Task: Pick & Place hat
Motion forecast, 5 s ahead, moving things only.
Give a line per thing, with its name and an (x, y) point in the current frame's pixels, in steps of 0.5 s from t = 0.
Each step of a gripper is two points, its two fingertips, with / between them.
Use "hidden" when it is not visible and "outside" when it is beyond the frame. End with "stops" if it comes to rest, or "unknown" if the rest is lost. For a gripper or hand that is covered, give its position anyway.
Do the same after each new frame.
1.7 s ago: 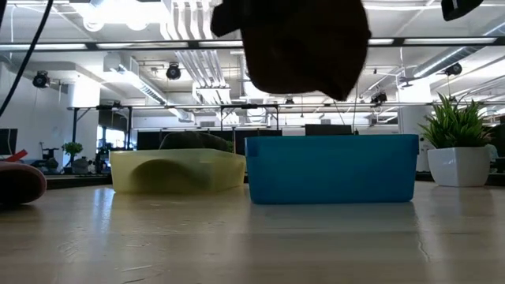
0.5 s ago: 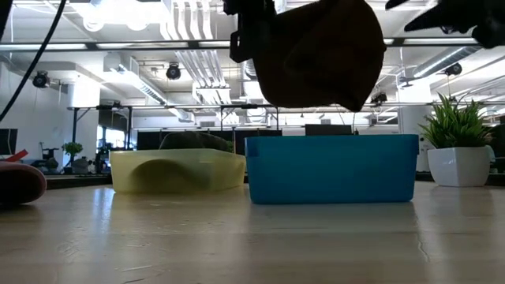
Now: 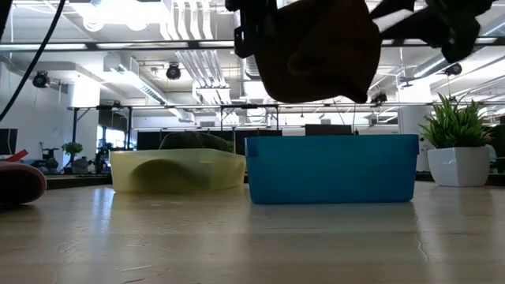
maroon baseball cap: (318, 48) (319, 51) (319, 53) (323, 65) (328, 78) (332, 92) (355, 85) (345, 74) (343, 91) (333, 108) (320, 125)
blue plastic bin: (331, 169) (331, 169) (331, 169) (331, 169) (331, 169) (331, 169) (348, 169) stops
robot's left gripper: (279, 24)/(279, 25) (272, 37)/(273, 38) (277, 34)/(277, 34) (281, 45)/(281, 46) (291, 42)/(292, 47) (263, 30)/(268, 41) (251, 13)/(260, 16) outside (212, 5)/outside (213, 8)/outside (213, 14)/(218, 1)
robot's right gripper: (368, 21)/(376, 39) (367, 28)/(374, 46) (364, 46)/(370, 64) (356, 42)/(362, 60) (358, 56)/(360, 62) (359, 61)/(359, 62) (340, 44)/(340, 44) (321, 24)/(321, 25) (320, 39)/(320, 39) (298, 67)/(298, 68) (297, 92)/(297, 92)

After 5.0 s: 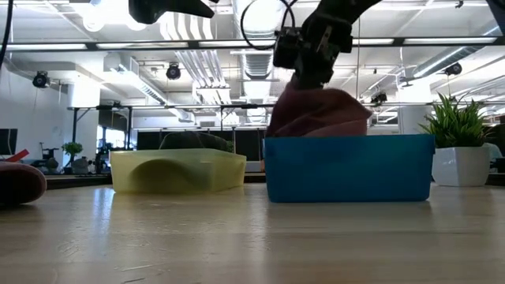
maroon baseball cap: (320, 125) (320, 136) (321, 147) (322, 158) stops
maroon baseball cap: (14, 183) (14, 183) (14, 183) (14, 183) (14, 183) (38, 186) (189, 181) (210, 184) (231, 188) (252, 192) (237, 191)
robot's left gripper: (213, 14)/(218, 1) (214, 18)/(219, 7) (214, 23)/(220, 12) (109, 85)/(113, 75) outside (65, 186)/(53, 185) (151, 88)/(153, 79) (115, 163)/(119, 162) (135, 166)/(139, 151) (93, 145)/(84, 112) (114, 200)/(101, 169)
robot's right gripper: (297, 92)/(297, 92) (305, 109)/(303, 117) (328, 100)/(323, 109) (338, 74)/(334, 85) (356, 75)/(350, 88) (360, 53)/(354, 69) (367, 51)/(361, 68) (431, 28)/(411, 52) outside outside (406, 121)/(441, 177)

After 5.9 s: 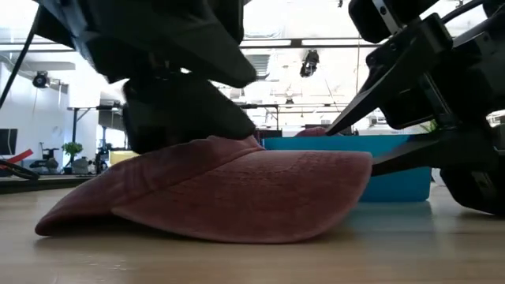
maroon baseball cap: (209, 190) (193, 181) (180, 174) (223, 24) hidden hidden hidden hidden hidden hidden hidden
blue plastic bin: (349, 169) (338, 169) stops
robot's left gripper: (237, 123)/(238, 77) (281, 66)/(286, 13) outside outside outside outside outside outside outside outside outside
robot's right gripper: (314, 147)/(333, 179) (301, 142)/(302, 144) (292, 118)/(292, 119) outside outside outside outside outside outside outside outside

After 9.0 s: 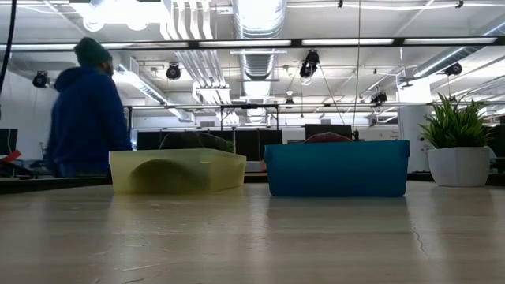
maroon baseball cap: (327, 159) (327, 159) (327, 159) (327, 159) (327, 159) (327, 159) (327, 159) (329, 159) (279, 158) (252, 158) (262, 159)
maroon baseball cap: hidden hidden hidden (300, 16) (302, 68) (286, 89) (258, 44) (222, 18) (208, 14) (234, 16) (271, 29)
blue plastic bin: (337, 169) (337, 169) (337, 169) (337, 169) (337, 169) (337, 169) (336, 169) (334, 169) (313, 161) (320, 160) (347, 166)
yellow translucent bin: (178, 170) (178, 170) (178, 170) (178, 170) (178, 170) (178, 170) (178, 170) (178, 170) (165, 171) (156, 171) (156, 171)
dark grey cap: (181, 161) (181, 161) (181, 161) (181, 161) (181, 161) (181, 161) (181, 161) (181, 161) (170, 161) (162, 161) (162, 161)
robot's left gripper: outside outside outside outside (314, 9)/(314, 9) (299, 42)/(299, 42) outside outside outside outside outside
robot's right gripper: outside outside outside outside/(415, 16) (445, 9)/(451, 35) (443, 59)/(448, 78) (412, 113)/(403, 116) (371, 161)/(363, 161) (373, 155)/(373, 155) (449, 149)/(448, 149) (480, 125)/(438, 121)

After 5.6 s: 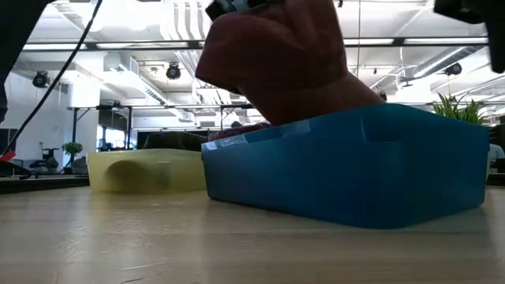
maroon baseball cap: (288, 67) (292, 58) (296, 49) (314, 62) (324, 78) (325, 91) (312, 108) (306, 114) (306, 118) (307, 127) (308, 135)
robot's left gripper: outside outside outside outside outside (365, 30)/outside (343, 70)/(340, 43) (312, 79)/(315, 49) (222, 69)/(226, 36) (256, 115)/(261, 85) (248, 166)/(258, 158)
robot's right gripper: outside outside outside outside outside outside outside outside/(501, 99) outside/(501, 102) outside/(493, 103) outside/(494, 102)

